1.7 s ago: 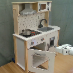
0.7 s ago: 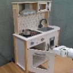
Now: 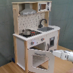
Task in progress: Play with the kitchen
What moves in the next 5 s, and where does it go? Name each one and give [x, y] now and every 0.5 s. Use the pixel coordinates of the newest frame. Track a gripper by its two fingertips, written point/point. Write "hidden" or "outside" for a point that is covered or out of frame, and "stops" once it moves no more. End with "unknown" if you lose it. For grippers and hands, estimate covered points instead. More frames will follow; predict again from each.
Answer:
white oven door with window: [41, 62] [41, 62] [41, 62] [41, 62] [41, 62] [41, 62] [41, 62] [41, 61] [40, 60] [40, 59] [40, 59]
gripper: [51, 50]/[54, 50] [51, 53]/[54, 53] [50, 54]/[53, 55] [50, 55]/[53, 57] [50, 55]/[52, 59] [49, 55]/[51, 59] [49, 55]/[50, 61] [48, 55]/[49, 60] [49, 51]/[49, 57] [49, 49]/[50, 54] [47, 49]/[47, 55]

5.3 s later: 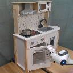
white oven door with window: [39, 58] [38, 57] [38, 56] [37, 56] stops
gripper: [46, 49]/[47, 54] [43, 46]/[44, 51] [41, 45]/[42, 50] [42, 44]/[43, 50] [44, 44]/[45, 50] [45, 43]/[46, 48] [46, 41]/[47, 45] [47, 40]/[48, 44] [48, 38]/[49, 42] [46, 37]/[48, 41] [45, 37]/[46, 41]

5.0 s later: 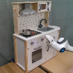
gripper: [45, 37]/[46, 41] [42, 38]/[44, 42] [41, 37]/[43, 42] [41, 37]/[43, 41] [41, 37]/[44, 41] [41, 38]/[44, 41] [41, 38]/[44, 40] [43, 39]/[43, 39] stops

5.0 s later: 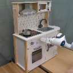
gripper: [42, 39]/[42, 39] [42, 39]/[42, 39] [42, 39]/[42, 39] [42, 39]/[42, 39] [42, 39]/[42, 39] [42, 39]/[42, 39] [40, 41]/[44, 37] [40, 40]/[44, 37] [40, 39]/[44, 37] [41, 40]/[45, 38] [42, 40]/[46, 39]

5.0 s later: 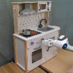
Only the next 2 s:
gripper: [42, 40]/[46, 39] [44, 41]/[48, 40] [45, 41]/[49, 40] [46, 41]/[51, 41] [48, 42]/[52, 42]

